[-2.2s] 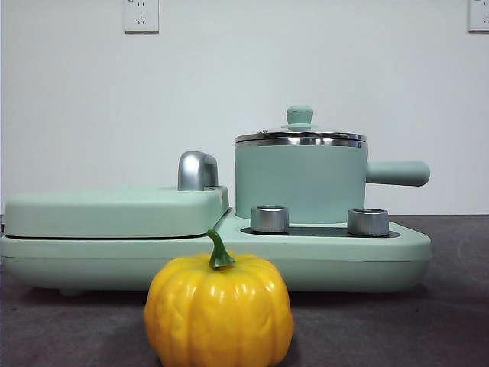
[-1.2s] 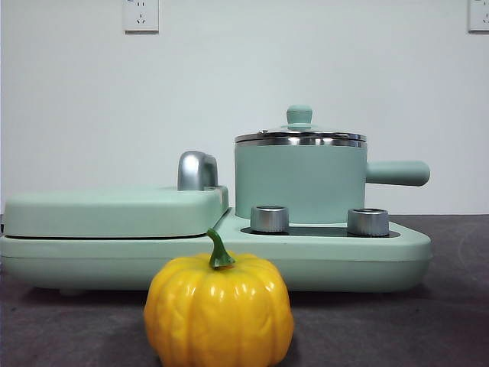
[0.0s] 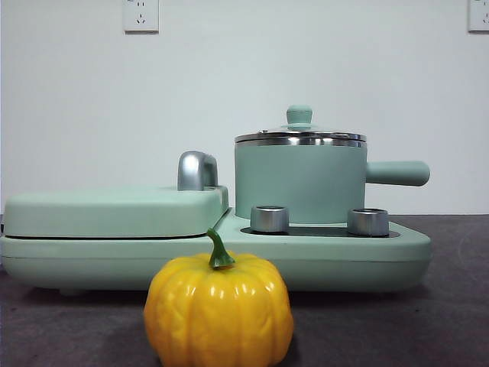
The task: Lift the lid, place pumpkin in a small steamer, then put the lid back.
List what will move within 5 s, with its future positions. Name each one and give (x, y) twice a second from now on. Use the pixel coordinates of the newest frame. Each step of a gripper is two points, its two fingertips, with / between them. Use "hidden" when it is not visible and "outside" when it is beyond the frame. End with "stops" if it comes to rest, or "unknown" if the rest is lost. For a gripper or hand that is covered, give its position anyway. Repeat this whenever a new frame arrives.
left gripper: outside outside outside (57, 25)/(61, 19) (108, 49)/(113, 42) (140, 65)/(145, 57) (147, 78)/(158, 68) (144, 73)/(173, 57) (174, 62)/(203, 47) (217, 78)/(246, 66) (255, 92)/(285, 81)
right gripper: outside outside outside (456, 2)/(459, 3) (407, 22)/(411, 28) (381, 54)/(388, 61) (373, 58)/(389, 66) (366, 59)/(397, 69) (363, 56)/(395, 66) (357, 47)/(389, 57) (356, 45)/(388, 56)

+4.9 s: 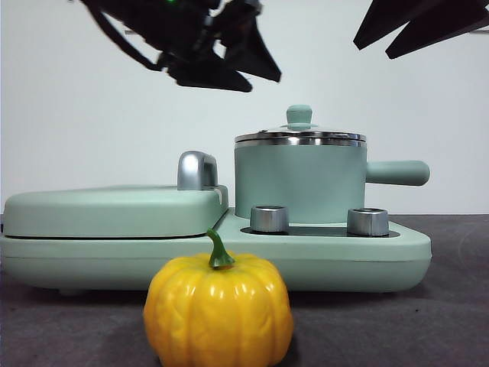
glass lid with green knob: (300, 128) (300, 128) (300, 128) (301, 128) (302, 128) (302, 122) (291, 97) (234, 80) (170, 73) (122, 67) (79, 68)
left gripper: (249, 89)/(279, 78) (276, 103)/(307, 94) (285, 118)/(318, 109) (288, 120)/(319, 113) (291, 120)/(315, 115) (291, 113)/(315, 108) (280, 84)/(304, 78) (228, 64)/(249, 60) (173, 57)/(191, 54) (130, 49)/(147, 46) (89, 51)/(105, 48)
right gripper: (356, 46)/(388, 56) (355, 43)/(388, 55) (353, 39)/(386, 50) (353, 39)/(386, 50) (353, 39)/(386, 51) (353, 40)/(386, 51) (353, 40)/(386, 51) (353, 40)/(386, 51) (354, 41)/(387, 53) (350, 47)/(381, 62) (327, 58)/(351, 80)

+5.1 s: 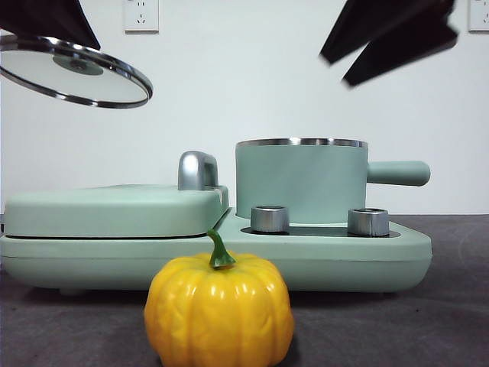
small yellow pumpkin: (219, 309) (219, 309) (219, 309) (220, 309) (247, 273) (365, 62) (331, 47) (304, 101) hidden hidden hidden
right gripper: (324, 59)/(347, 83) (251, 149)/(277, 157) (215, 235)/(249, 221) (210, 294)/(246, 269) (242, 279)/(281, 254) (345, 23)/(428, 55) (310, 25)/(373, 44) (284, 89)/(335, 96) (273, 149)/(321, 153) (269, 187)/(315, 190) (264, 166)/(310, 171)

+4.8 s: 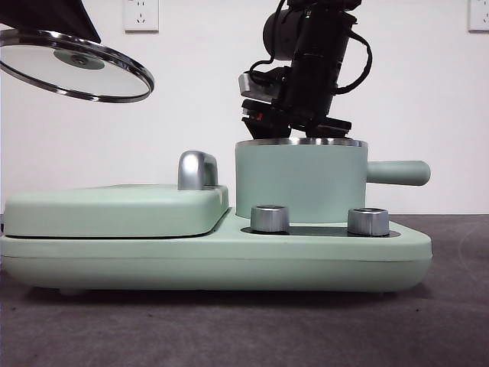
glass lid with green knob: (74, 63) (75, 63) (77, 62) (133, 63) (216, 69) (276, 87) (296, 111) (297, 117) (296, 120) (305, 124) (308, 125)
left gripper: (84, 46)/(100, 41) (85, 46)/(101, 41) (87, 45)/(103, 40) (139, 43)/(155, 39) (209, 53)/(230, 46) (265, 75)/(288, 67) (283, 99)/(308, 93) (284, 107)/(309, 101) (285, 110)/(309, 105) (294, 115)/(319, 109) (297, 115)/(321, 110)
right gripper: (265, 190)/(310, 193) (263, 124)/(308, 132) (311, 71)/(355, 81) (395, 28)/(440, 46) (462, 13)/(484, 34) (479, 18)/(487, 39) (480, 19)/(487, 40) stops

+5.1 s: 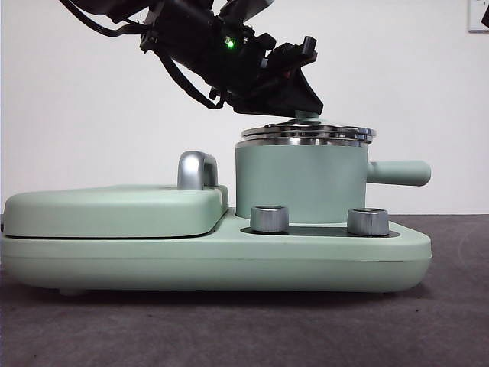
left gripper: (297, 115)/(322, 110) (294, 116)/(319, 111) (288, 118)/(312, 114) (290, 120)/(314, 115) (290, 120)/(313, 115) (285, 120)/(315, 113) (234, 68)/(267, 51) (142, 65)/(178, 43) (60, 70)/(93, 51) (37, 64)/(50, 54) (19, 66)/(27, 57)
right gripper: (483, 21)/(487, 42) (483, 21)/(487, 42) (483, 21)/(487, 42) (483, 21)/(487, 42) (483, 21)/(487, 42) (483, 21)/(487, 42) (470, 19)/(486, 42) (385, 46)/(423, 69) (337, 60)/(374, 81) (334, 62)/(349, 72) (335, 63)/(343, 70)

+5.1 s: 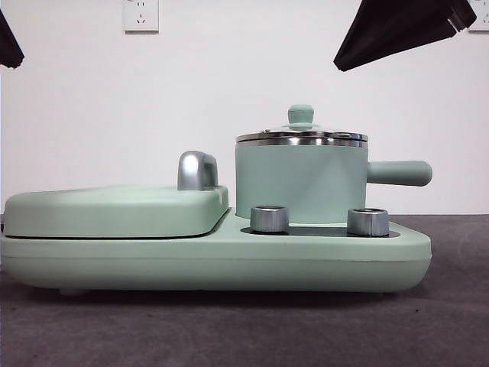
left gripper: (15, 67)/(23, 58) (2, 39)/(10, 31) outside outside outside outside outside outside outside outside outside
right gripper: (335, 63)/(343, 70) (335, 63)/(343, 70) (335, 63)/(343, 70) (335, 63)/(343, 70) (335, 63)/(343, 70) (335, 63)/(343, 70) (335, 62)/(343, 70) (369, 54)/(376, 61) outside outside outside

